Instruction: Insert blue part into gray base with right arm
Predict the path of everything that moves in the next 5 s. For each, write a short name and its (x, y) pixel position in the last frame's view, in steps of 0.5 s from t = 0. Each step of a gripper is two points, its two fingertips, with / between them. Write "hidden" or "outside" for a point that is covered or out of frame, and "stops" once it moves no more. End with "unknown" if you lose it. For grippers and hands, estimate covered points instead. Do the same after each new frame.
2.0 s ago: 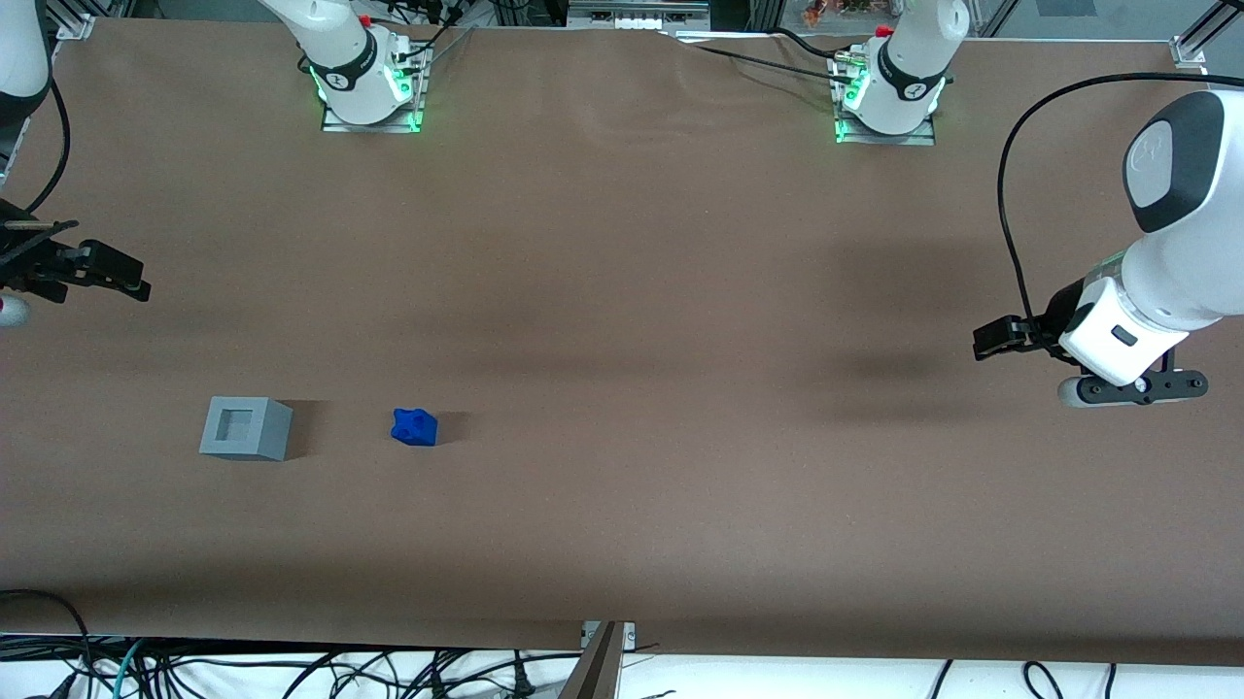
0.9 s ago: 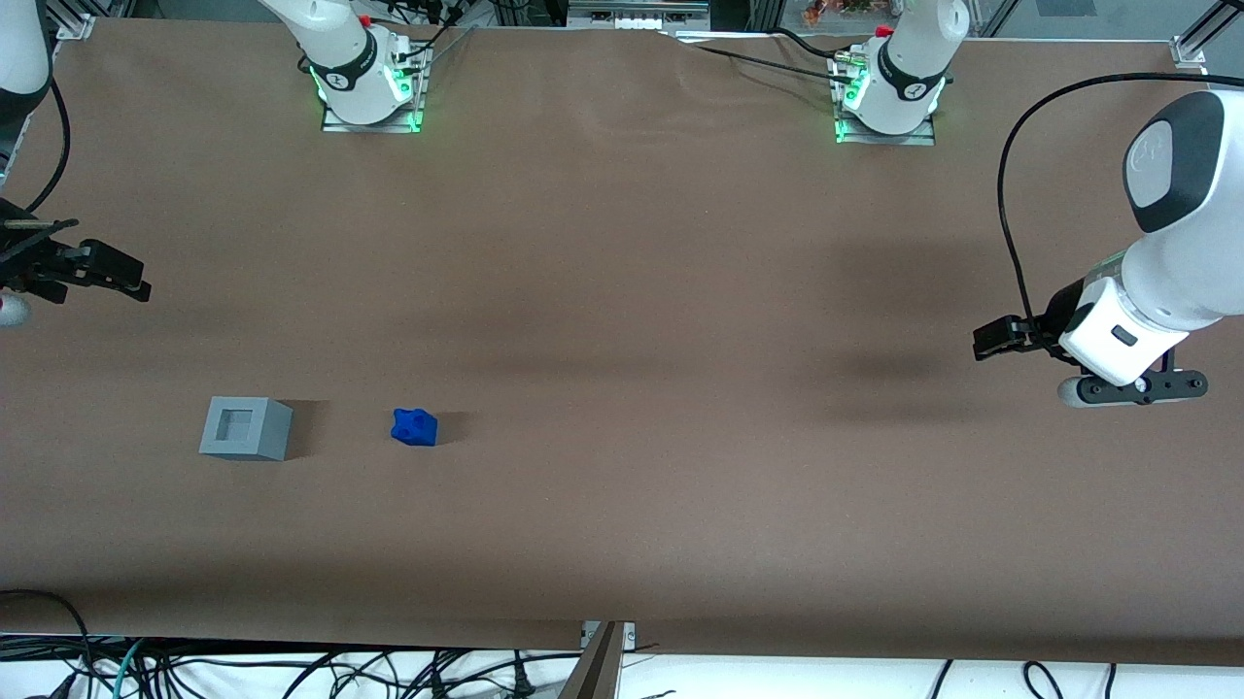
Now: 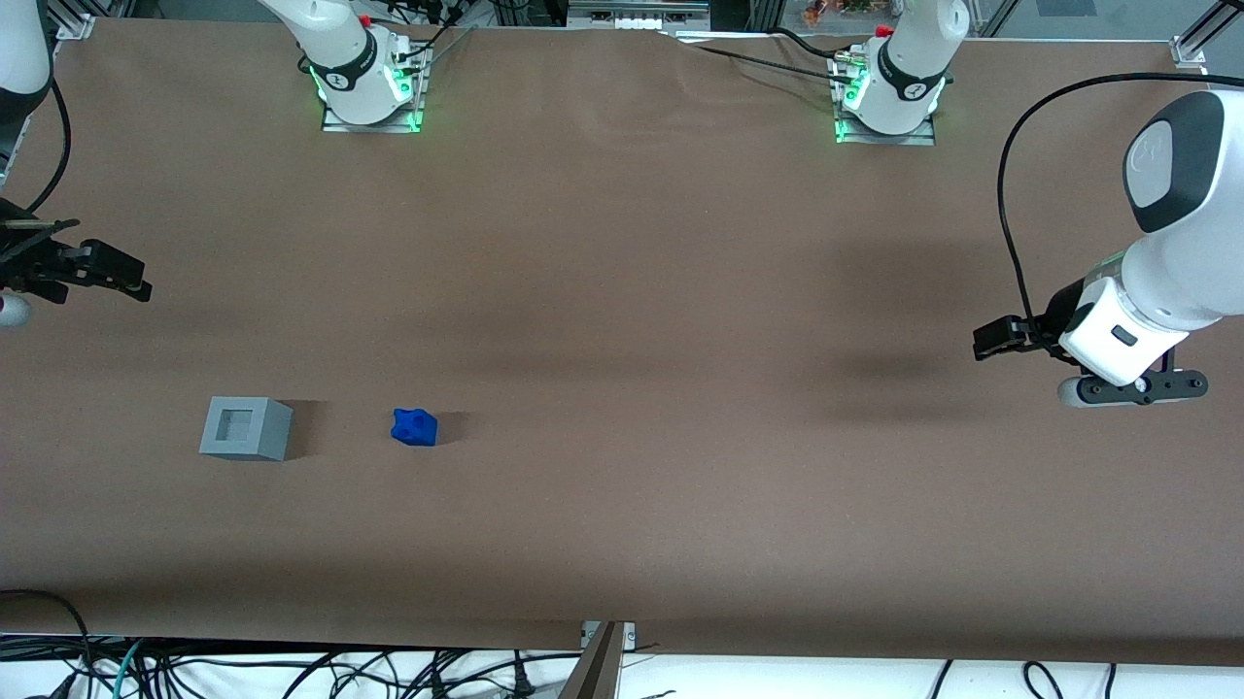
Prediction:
gripper: (70, 297)/(146, 295) (70, 297)/(146, 295) (70, 297)/(146, 295) (70, 297)/(146, 295) (70, 297)/(146, 295) (115, 315)/(188, 310) (195, 364)/(263, 353) (277, 404)/(338, 396) (328, 419)/(383, 421) (365, 430)/(417, 435) (375, 431)/(426, 437)

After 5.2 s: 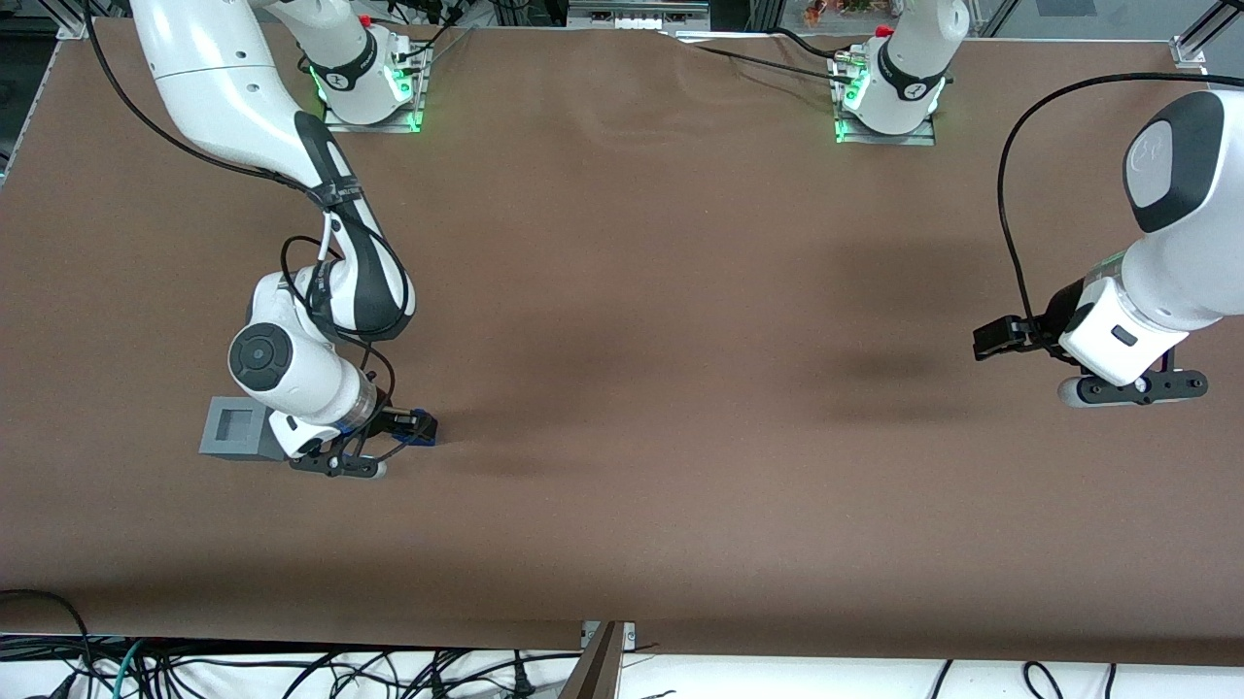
blue part: (414, 427) (414, 427) (410, 431) (331, 436) (236, 433) (196, 427) (210, 424) (223, 421) stops
gripper: (376, 430)/(427, 436) (393, 426)/(444, 430) (404, 429)/(432, 430) (337, 437)/(368, 436) (176, 430)/(210, 428) (176, 425)/(208, 424) (197, 424)/(227, 423) (206, 423)/(236, 423) (205, 424)/(242, 423) (161, 445)/(221, 443) (131, 436)/(197, 431)

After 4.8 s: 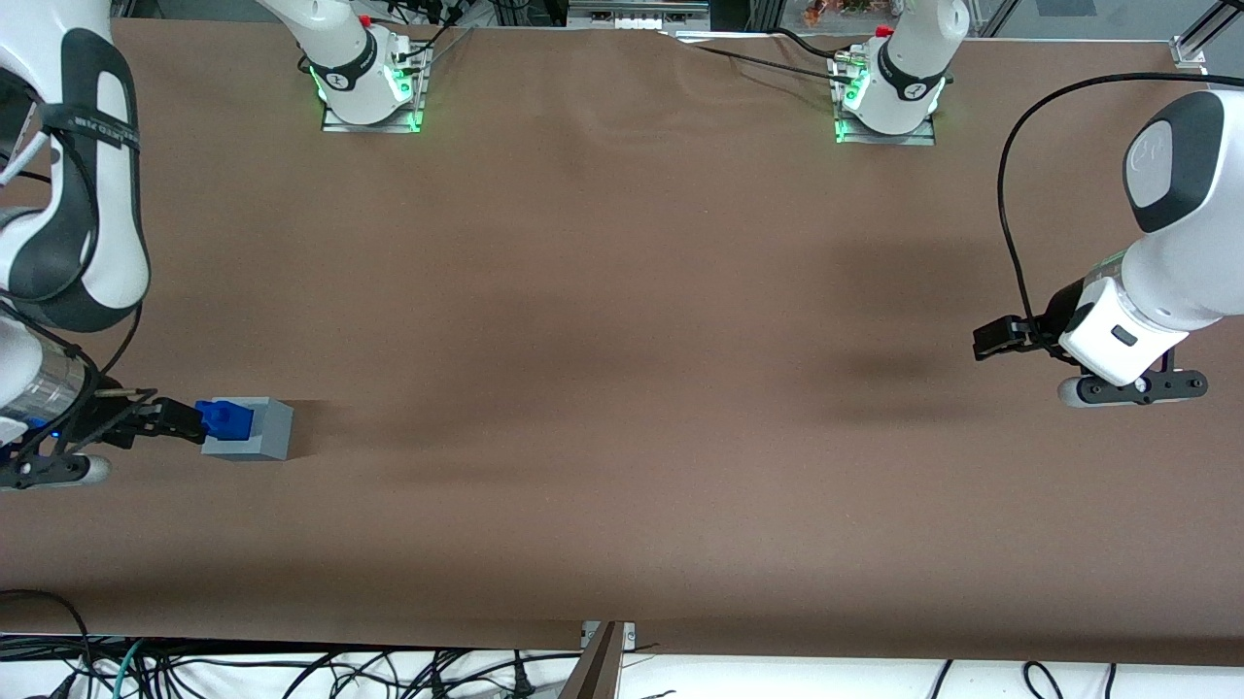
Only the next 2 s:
gripper: (136, 441)/(202, 437) (120, 432)/(191, 424) (61, 371)/(138, 363) (67, 311)/(137, 304) (70, 305)/(140, 298)

